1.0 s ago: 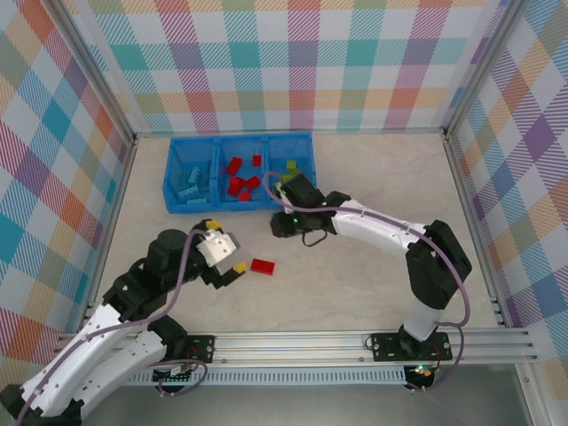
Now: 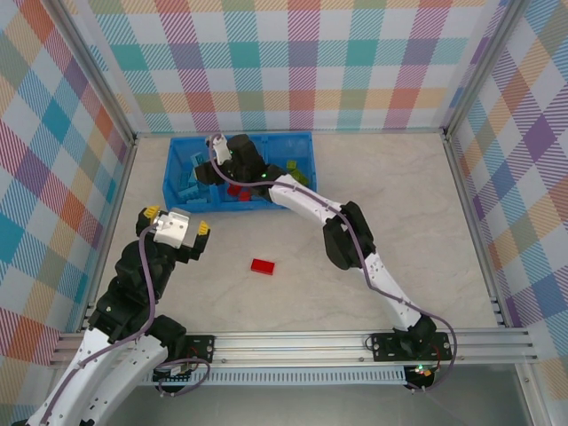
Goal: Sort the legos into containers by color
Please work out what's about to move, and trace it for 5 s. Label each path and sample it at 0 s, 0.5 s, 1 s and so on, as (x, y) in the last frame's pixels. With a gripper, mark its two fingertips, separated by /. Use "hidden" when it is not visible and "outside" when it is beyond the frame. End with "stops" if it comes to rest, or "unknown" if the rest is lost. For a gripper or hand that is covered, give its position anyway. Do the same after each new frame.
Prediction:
red rectangular lego brick: (263, 266) (263, 266) (263, 266) (263, 266) (263, 266) (263, 267) (264, 259) hidden hidden (248, 167) (248, 167)
light blue lego brick: (198, 162) (186, 171) (186, 171) (186, 171) (186, 171) (186, 171) (186, 171) (186, 171) hidden hidden (186, 171)
robot's left gripper: (161, 207)/(201, 221) (162, 208)/(201, 220) (205, 214)/(232, 240) (253, 251)/(253, 285) (265, 256)/(264, 283) (264, 265)/(263, 275) (265, 228)/(268, 235) (236, 157)/(243, 158) (240, 158)/(251, 159) (221, 166)/(248, 168) (176, 220)/(209, 215)
robot's right gripper: (196, 170)/(205, 165) (206, 180)/(218, 174) (279, 195)/(294, 183) (306, 259)/(326, 241) (307, 274)/(325, 258) (311, 276)/(329, 261) (310, 272)/(329, 258) (310, 266)/(330, 253) (314, 261)/(337, 250) (334, 234)/(365, 230) (374, 209)/(404, 214)

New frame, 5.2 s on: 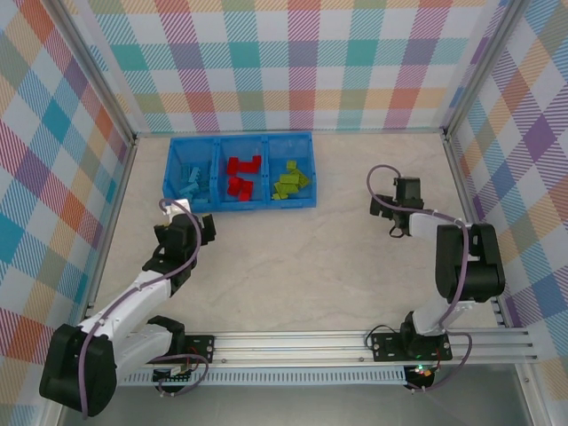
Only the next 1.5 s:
robot's left gripper: (169, 223)/(202, 217) (171, 219)/(202, 213) (180, 215)/(209, 212) (180, 214)/(209, 211)
robot's right gripper: (379, 203)/(408, 207) (376, 198)/(405, 201) (377, 215)/(406, 216) (377, 205)/(406, 206)

